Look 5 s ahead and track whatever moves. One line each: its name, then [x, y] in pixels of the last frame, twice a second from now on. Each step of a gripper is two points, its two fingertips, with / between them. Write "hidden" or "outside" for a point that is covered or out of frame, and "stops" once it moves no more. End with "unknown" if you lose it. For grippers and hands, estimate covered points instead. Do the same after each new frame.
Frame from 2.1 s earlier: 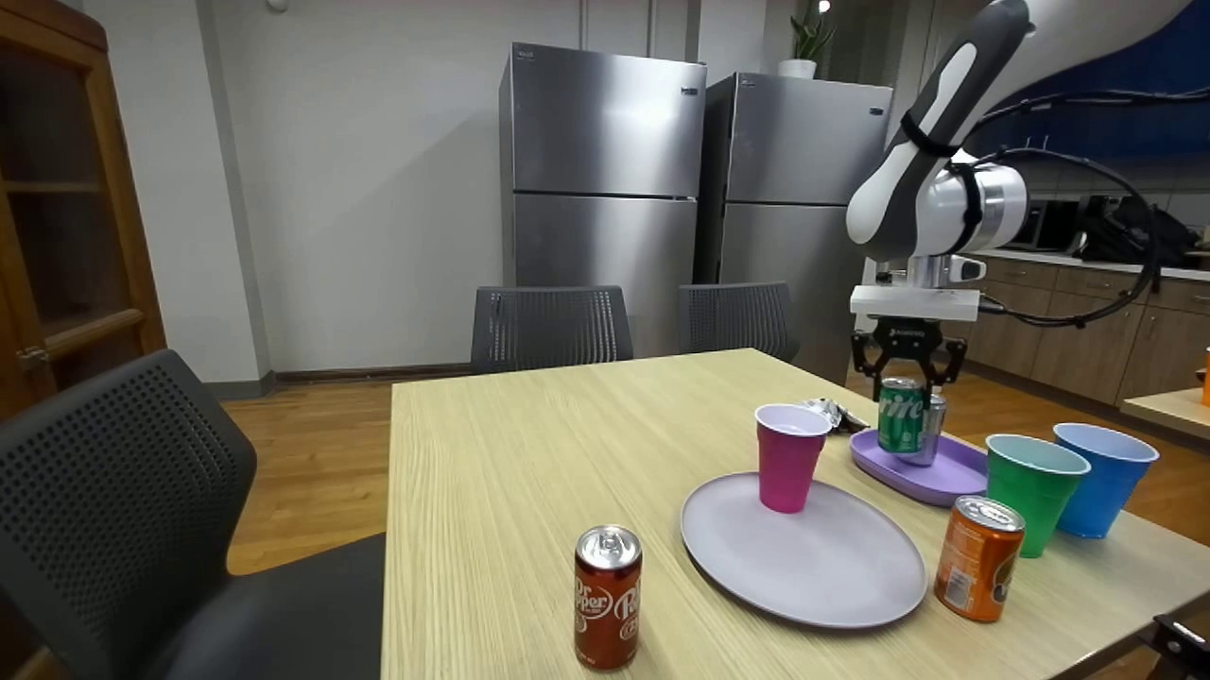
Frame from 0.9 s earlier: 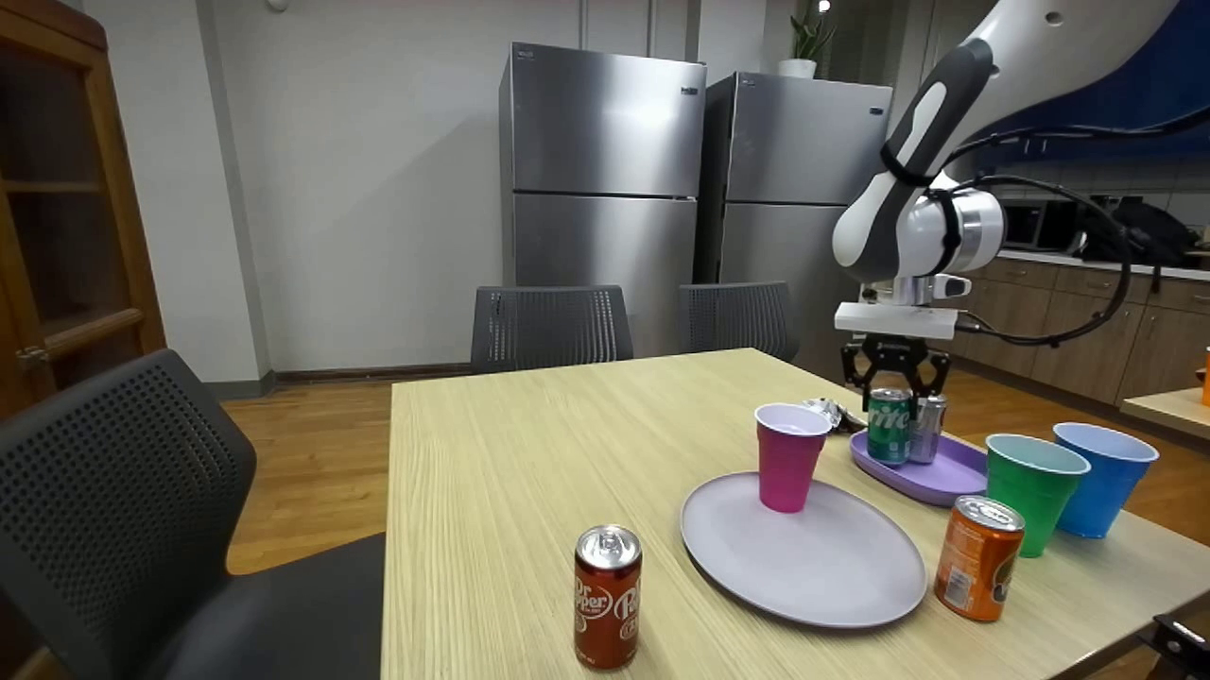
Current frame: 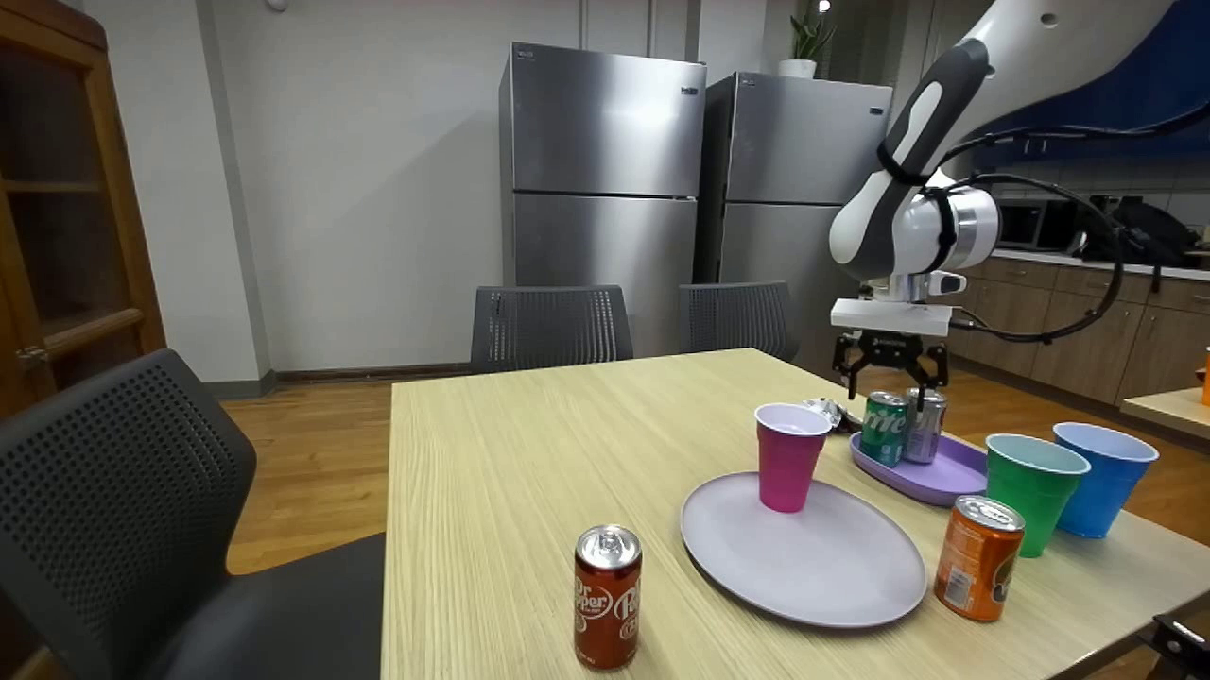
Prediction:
gripper: [919, 409]/[856, 400] [913, 388]/[850, 378] [904, 363]/[840, 351] [914, 357]/[846, 344] [936, 387]/[862, 374] [969, 411]/[890, 398] [999, 425]/[916, 413] [1013, 435]/[927, 423] [1020, 451]/[933, 438] [1007, 464]/[942, 453] [995, 462]/[982, 460]

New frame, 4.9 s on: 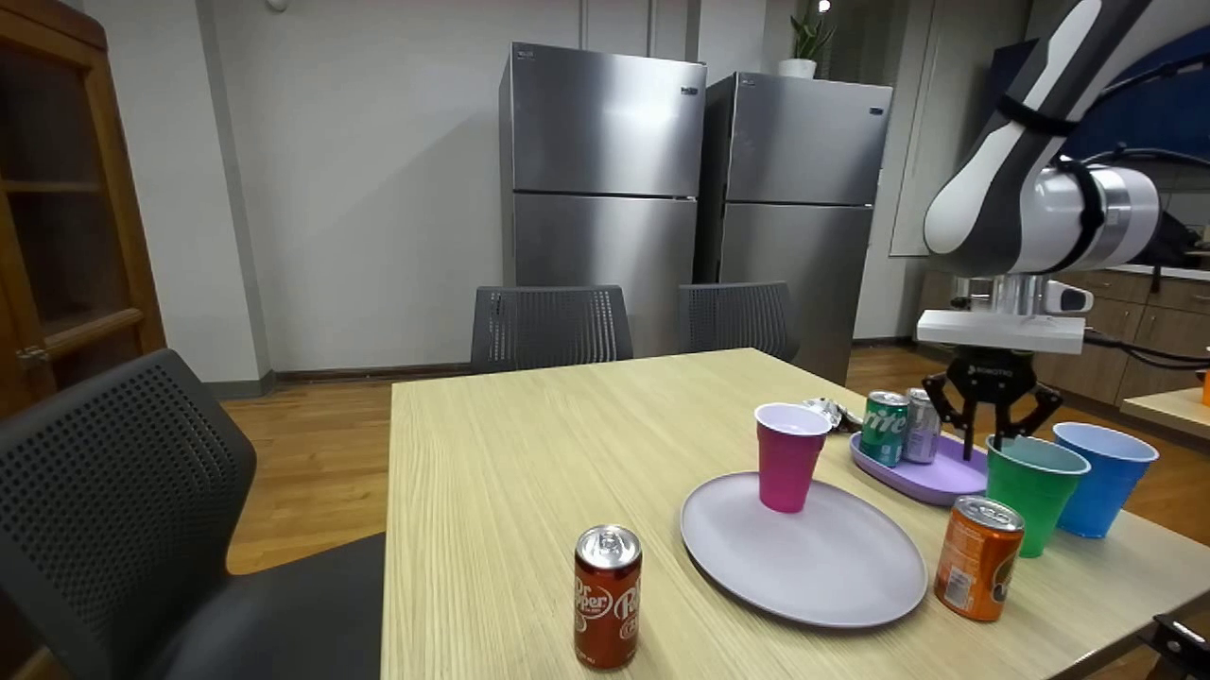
green plastic cup: [1028, 493] [1035, 489] [1015, 457] [966, 429] [931, 432] [920, 441] [900, 448] [873, 453] [879, 464] [878, 479] [871, 489]
gripper: [998, 463]/[970, 459] [1000, 459]/[996, 459] [984, 428]/[980, 427] [935, 401]/[931, 401] [899, 404]/[896, 404] [890, 417]/[887, 417] [865, 423]/[862, 423] [842, 429]/[839, 429] [849, 440]/[846, 441] [848, 459]/[845, 460] [839, 467]/[836, 468]

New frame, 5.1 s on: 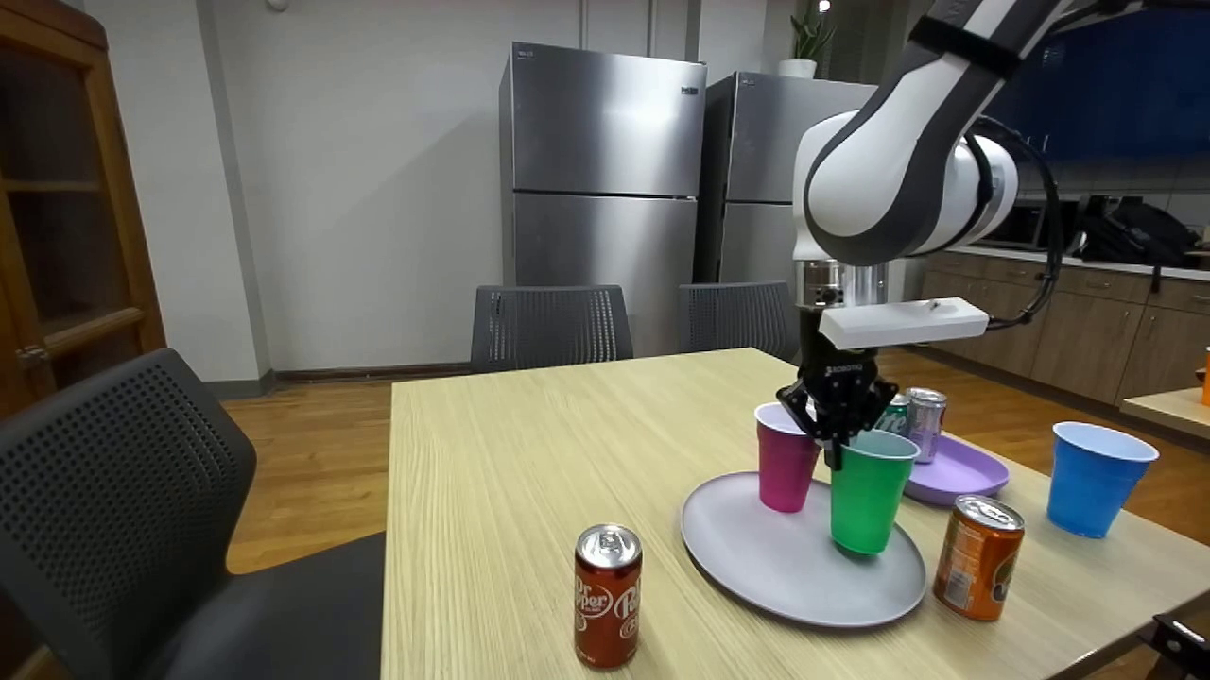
gripper: [838, 467]/[835, 468] [846, 466]/[820, 470] [860, 452]/[800, 463] [843, 430]/[782, 440] [830, 396]/[765, 404] [812, 376]/[744, 383] [756, 366]/[686, 375] [701, 377]/[628, 392] [658, 413]/[582, 435] [619, 461]/[543, 492] [606, 499]/[530, 536]

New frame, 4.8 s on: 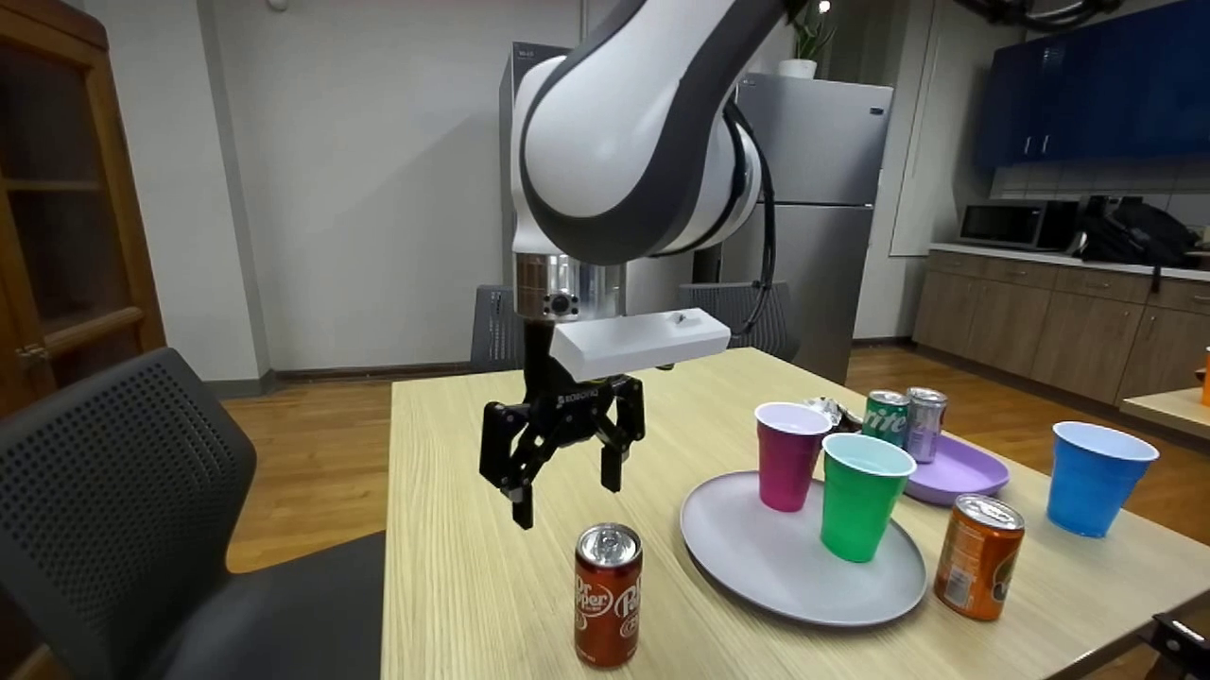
red Dr Pepper can: [607, 597] [607, 597] [607, 597] [607, 597] [607, 597] [607, 593] [604, 537] [602, 481] [622, 422] [657, 368] [703, 330]
gripper: [606, 487]/[529, 522] [613, 513]/[538, 552] [620, 523]/[546, 563] [635, 536]/[561, 579] [646, 548]/[573, 594] [644, 561]/[585, 600] [635, 558]/[587, 589] [622, 472]/[575, 494] [643, 403]/[603, 418] [677, 355]/[641, 365] [723, 317]/[688, 321]

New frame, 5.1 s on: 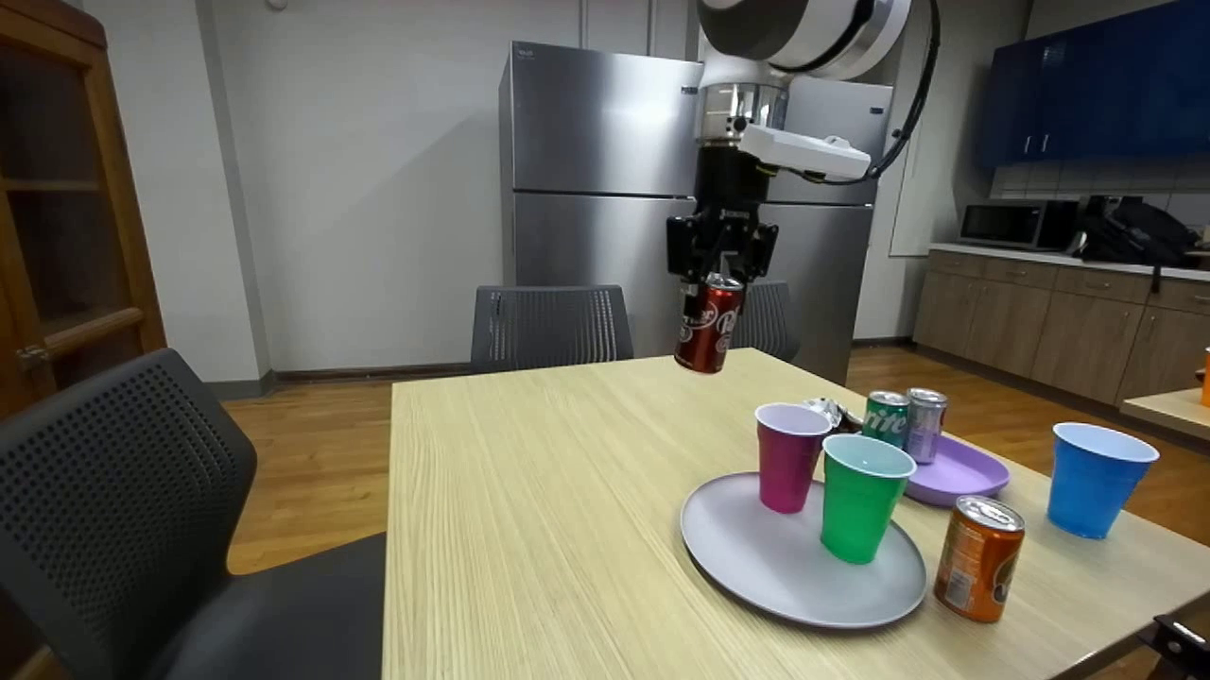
red Dr Pepper can: [709, 325] [764, 317] [830, 325] [901, 347] [939, 370] [952, 395] [964, 420] [951, 431] [939, 438] [930, 442] [925, 445]
gripper: [730, 314]/[695, 318] [783, 302]/[747, 304] [849, 312]/[812, 313] [930, 338]/[887, 337] [994, 360]/[944, 359] [1008, 389]/[956, 387] [998, 417]/[947, 416] [978, 424]/[929, 423] [965, 434]/[918, 434] [957, 437]/[911, 437] [954, 441]/[908, 440]

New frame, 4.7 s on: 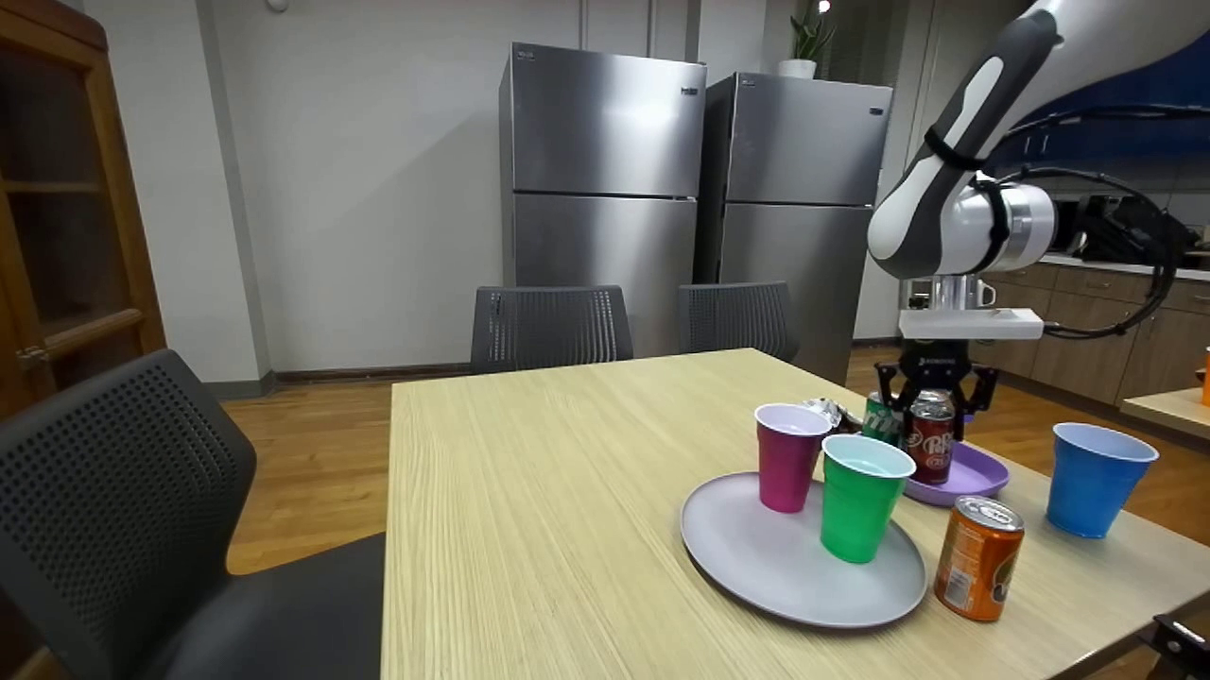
gripper: [955, 439]/[909, 438] [953, 442]/[906, 441] [954, 439]/[897, 437] [971, 412]/[901, 410] [997, 381]/[923, 379] [1025, 377]/[945, 375] [1014, 396]/[934, 392] [1007, 397]/[928, 393] [1012, 420]/[933, 420] [1045, 455]/[967, 462] [1053, 473]/[979, 482]

